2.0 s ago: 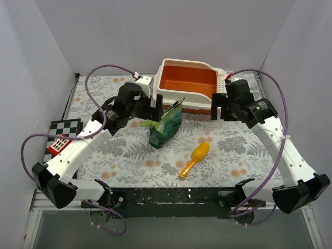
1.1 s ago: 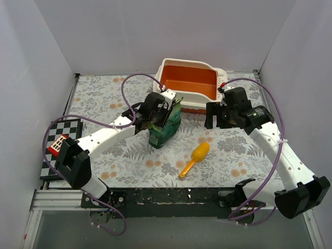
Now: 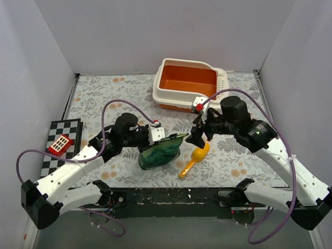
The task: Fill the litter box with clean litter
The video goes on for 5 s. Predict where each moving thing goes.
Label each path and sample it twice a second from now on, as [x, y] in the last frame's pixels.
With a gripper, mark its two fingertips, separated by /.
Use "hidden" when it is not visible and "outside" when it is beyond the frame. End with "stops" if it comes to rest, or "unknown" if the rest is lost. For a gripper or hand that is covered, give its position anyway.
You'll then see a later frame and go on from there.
black bag clip: [173, 136] [173, 137] [171, 138] [174, 133] [189, 124] [226, 123] [227, 133] [226, 136] [224, 138] stops
robot's left gripper: [159, 139]/[159, 144] [148, 122]/[157, 136] [131, 120]/[150, 123] [128, 124]/[147, 123] [125, 131]/[144, 125] [128, 144]/[145, 133] [125, 159]/[140, 145] [124, 152]/[136, 137] [129, 147]/[141, 132] [131, 143]/[141, 128] [143, 134]/[147, 128]
robot's right gripper: [186, 139]/[193, 122] [176, 146]/[176, 127] [173, 146]/[173, 130] [171, 137]/[171, 137] [191, 118]/[191, 118] [229, 121]/[229, 121] [230, 131]/[230, 131] [225, 131]/[229, 132] [223, 128]/[231, 131] [223, 124]/[230, 126] [221, 125]/[225, 126]

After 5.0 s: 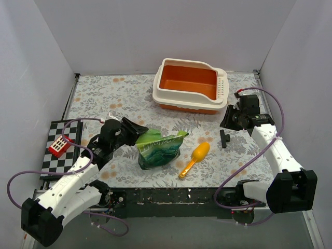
green litter bag: [160, 149] [159, 143] [160, 140] [160, 140] [160, 141] [159, 140] [158, 140] [160, 142] [163, 144] stops
robot's left gripper: [143, 133]/[146, 128] [147, 119]/[148, 119] [156, 119]/[156, 119] [154, 123]/[154, 124] [151, 123]/[151, 124] [135, 100]/[143, 107] [131, 99]/[141, 102] [141, 110]/[147, 123] [155, 120]/[157, 136] [162, 131]/[163, 135] [158, 133]/[158, 134]
robot's right gripper: [221, 125]/[225, 126] [205, 116]/[211, 114] [180, 120]/[184, 110] [166, 134]/[166, 122] [155, 132]/[155, 132] [155, 120]/[155, 120] [154, 128]/[154, 128] [163, 135]/[163, 135] [163, 136]/[163, 136] [164, 136]/[164, 136] [174, 134]/[177, 126]

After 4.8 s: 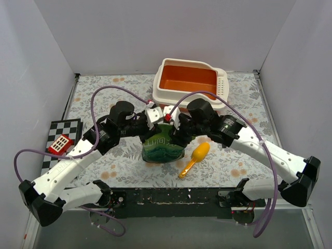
robot's left gripper: [161, 131]/[161, 132] [155, 133]/[156, 135] [154, 134]/[155, 135] [154, 134]/[155, 135] [154, 132]/[154, 134] [153, 125]/[154, 126] [152, 125]/[153, 126] stops
robot's right gripper: [169, 141]/[172, 132] [173, 127]/[173, 126] [172, 132]/[174, 126] [171, 136]/[172, 130] [168, 131]/[168, 131] [170, 123]/[170, 123] [181, 119]/[183, 117] [184, 121]/[184, 121] [178, 128]/[178, 128] [172, 131]/[172, 131] [169, 135]/[169, 135]

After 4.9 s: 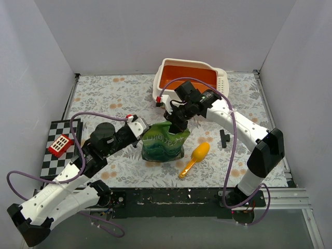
yellow scoop: [196, 158] [196, 158] [196, 158] [196, 158] [196, 158] [196, 158] [196, 158] [195, 158] [196, 157] [192, 129] [184, 106]
robot's left gripper: [150, 126]/[151, 127] [150, 128]/[151, 129] [151, 130]/[152, 131] [152, 127]/[153, 129] [146, 116]/[151, 123] [140, 112]/[146, 117] [137, 111]/[143, 114] [134, 112]/[141, 116] [134, 113]/[141, 116] [139, 105]/[146, 110] [151, 92]/[158, 101]
robot's right gripper: [169, 134]/[169, 134] [173, 145]/[175, 137] [172, 147]/[176, 133] [181, 128]/[192, 114] [195, 140]/[213, 136] [195, 159]/[209, 160] [189, 166]/[199, 167] [187, 168]/[195, 170] [197, 169]/[197, 169] [203, 149]/[203, 149] [186, 123]/[186, 123]

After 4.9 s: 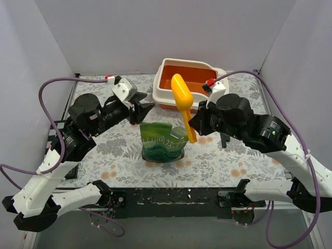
yellow scoop: [184, 104] [188, 119] [188, 124] [184, 123] [181, 123] [174, 125] [169, 124] [165, 122] [164, 123] [169, 113] [167, 96]
robot's left gripper: [147, 95]/[155, 103] [161, 86]/[167, 98] [149, 89]/[151, 98] [149, 102]/[148, 110] [148, 98]/[148, 107] [149, 94]/[148, 104] [149, 95]/[148, 106] [149, 97]/[148, 108] [149, 104]/[148, 107] [149, 100]/[149, 102] [145, 85]/[146, 86]
robot's right gripper: [189, 122]/[189, 122] [192, 136]/[192, 136] [202, 142]/[202, 142] [187, 118]/[187, 118] [186, 133]/[186, 133] [180, 140]/[180, 140] [176, 136]/[176, 136] [173, 136]/[173, 136] [172, 136]/[172, 136] [183, 107]/[185, 104] [195, 97]/[202, 93]

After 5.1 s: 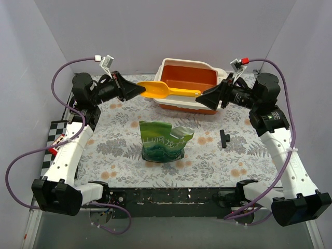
yellow scoop: [166, 91] [166, 94] [166, 95] [166, 95] [166, 95] [166, 95] [166, 95] [165, 95] [167, 94] [183, 101] [197, 113]
robot's left gripper: [144, 87]/[145, 88] [145, 97]/[145, 96] [145, 96]/[145, 96] [145, 96]/[145, 95] [145, 95]/[145, 95] [145, 94]/[146, 94] [145, 95]/[146, 94] [145, 95]/[146, 94] [145, 95]/[147, 94] [146, 110]/[149, 116] [146, 123]/[149, 133]
robot's right gripper: [196, 97]/[203, 92] [193, 97]/[196, 91] [187, 97]/[189, 94] [184, 96]/[185, 94] [182, 96]/[183, 94] [181, 97]/[183, 95] [181, 98]/[182, 97] [181, 98]/[182, 96] [182, 97]/[182, 96] [196, 100]/[198, 99] [207, 119]/[210, 118]

